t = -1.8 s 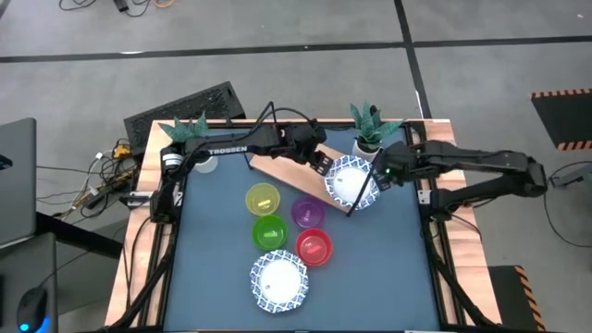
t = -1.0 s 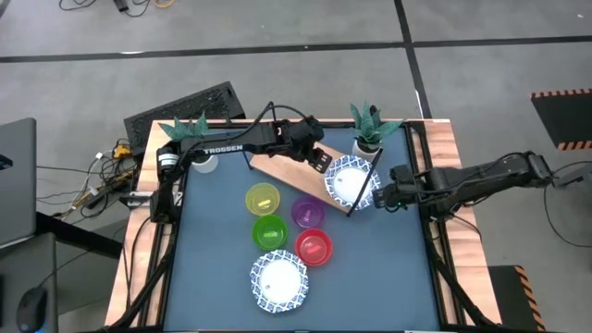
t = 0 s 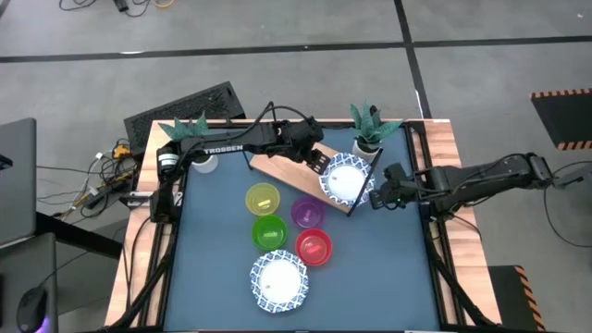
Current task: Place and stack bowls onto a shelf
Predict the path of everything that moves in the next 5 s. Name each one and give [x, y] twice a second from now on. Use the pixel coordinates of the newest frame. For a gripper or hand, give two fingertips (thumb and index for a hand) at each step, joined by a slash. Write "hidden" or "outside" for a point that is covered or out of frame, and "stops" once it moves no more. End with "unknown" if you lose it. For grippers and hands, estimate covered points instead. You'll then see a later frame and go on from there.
blue and white patterned plate: [279, 281] [279, 281] [279, 281] [279, 281] [279, 281] [279, 281] [279, 281] [280, 282] [279, 281] [272, 271] [278, 214]
robot's left gripper: [311, 153]/[319, 158] [310, 153]/[318, 158] [309, 155]/[317, 160] [270, 184]/[274, 194] [242, 203]/[248, 214] [242, 228]/[253, 239] [253, 259]/[263, 266] [251, 261]/[260, 268] [257, 274]/[262, 278] [252, 274]/[253, 274] [258, 216]/[258, 216]
robot's right gripper: [376, 192]/[376, 192] [375, 192]/[375, 192] [368, 183]/[368, 182] [366, 187]/[367, 186] [365, 188]/[369, 187] [364, 190]/[370, 186] stops

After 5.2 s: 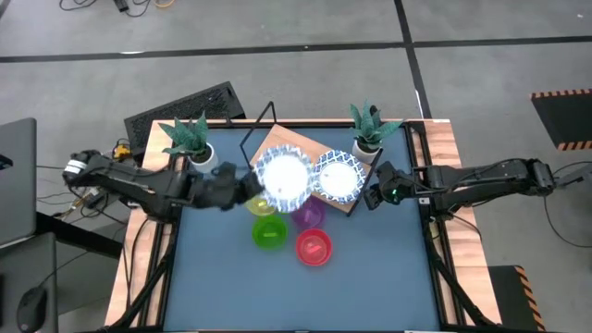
blue and white patterned plate: [284, 179] [313, 161] [332, 161] [333, 159] [331, 166] [332, 167] stops
robot's left gripper: [265, 187]/[265, 187] [292, 166]/[292, 166] [310, 158]/[310, 158] [311, 155]/[312, 156] [311, 155]/[319, 156] [309, 151]/[317, 151] [304, 140]/[305, 140] [313, 145]/[313, 145] [308, 152]/[308, 152] [310, 141]/[310, 141] [317, 153]/[317, 153]

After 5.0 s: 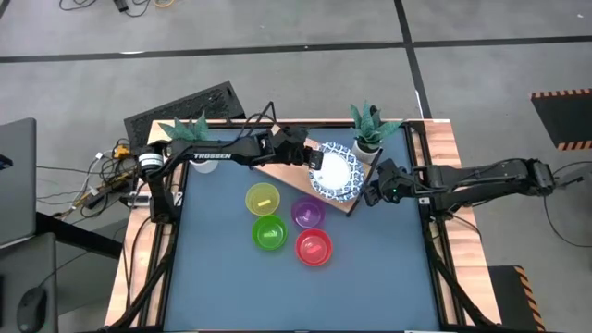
yellow bowl: [263, 199] [263, 199] [263, 199] [263, 199] [263, 200] [264, 201] [270, 196] [282, 176] [287, 158] [283, 153] [282, 152]
robot's left gripper: [317, 153]/[317, 153] [316, 153]/[316, 153] [280, 188]/[284, 194] [257, 184]/[265, 196] [245, 190]/[256, 197] [249, 198]/[253, 201] [253, 196]/[253, 196] [271, 172]/[271, 172] [276, 162]/[276, 162] [273, 160]/[273, 160] [271, 157]/[272, 157]

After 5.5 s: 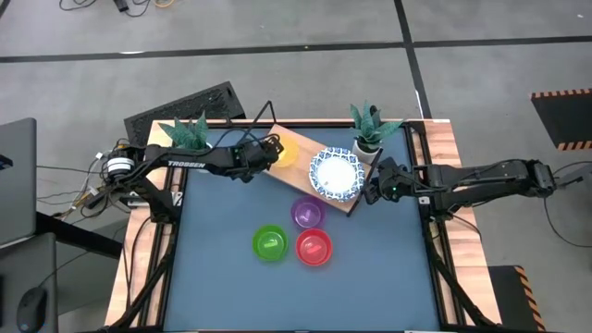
green bowl: [270, 242] [270, 242] [270, 242] [270, 242] [269, 241] [266, 238] [265, 240] [274, 182] [275, 140] [276, 139] [278, 146]
robot's left gripper: [268, 156]/[273, 152] [278, 180]/[287, 178] [282, 209]/[287, 215] [271, 220]/[272, 230] [265, 218]/[266, 228] [262, 224]/[262, 228] [265, 224]/[265, 224] [279, 171]/[279, 171] [276, 113]/[276, 113] [283, 127]/[283, 127] [285, 133]/[285, 133]

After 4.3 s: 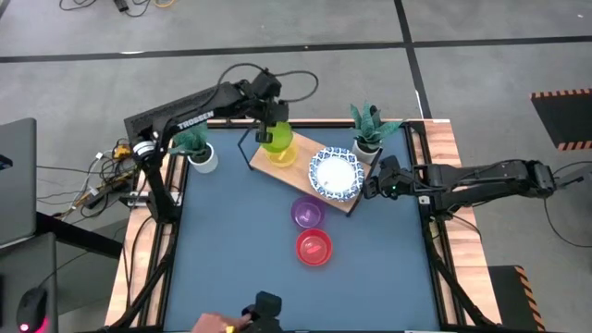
green bowl: [275, 136] [278, 144] [278, 148] [278, 147] [277, 146] [277, 145] [277, 145] [277, 145] [276, 147] stops
human hand: [237, 330]/[250, 316] [246, 330]/[258, 318] [247, 330]/[260, 318] [248, 330]/[261, 315] [249, 331]/[261, 318] [246, 331]/[259, 321] [241, 331]/[254, 322] [242, 330]/[256, 318] [241, 331]/[254, 319] [242, 331]/[254, 322] outside
robot's left gripper: [280, 120]/[280, 120] [285, 129]/[285, 129] [286, 132]/[286, 132] [285, 132]/[284, 133] [286, 129]/[284, 137] [282, 127]/[282, 129] [281, 132]/[281, 132] [285, 127]/[285, 127] [283, 131]/[283, 131] [285, 125]/[285, 125] [283, 155]/[283, 157]

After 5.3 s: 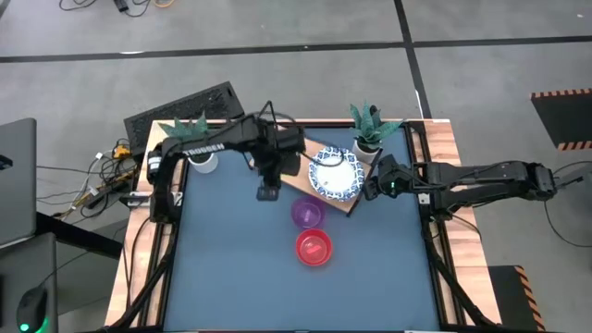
purple bowl: [308, 212] [308, 212] [308, 212] [308, 213] [308, 221] [306, 221] [296, 191] [285, 160] [277, 140] [274, 143] [275, 146]
red bowl: [314, 247] [314, 247] [314, 247] [314, 249] [315, 258] [315, 265] stops
robot's left gripper: [279, 179]/[278, 188] [279, 187]/[288, 195] [280, 200]/[290, 205] [286, 207]/[297, 211] [293, 215]/[300, 217] [295, 218]/[295, 218] [285, 206]/[285, 206] [275, 167]/[275, 167] [266, 146]/[266, 146] [263, 156]/[263, 156] [266, 156]/[266, 156]

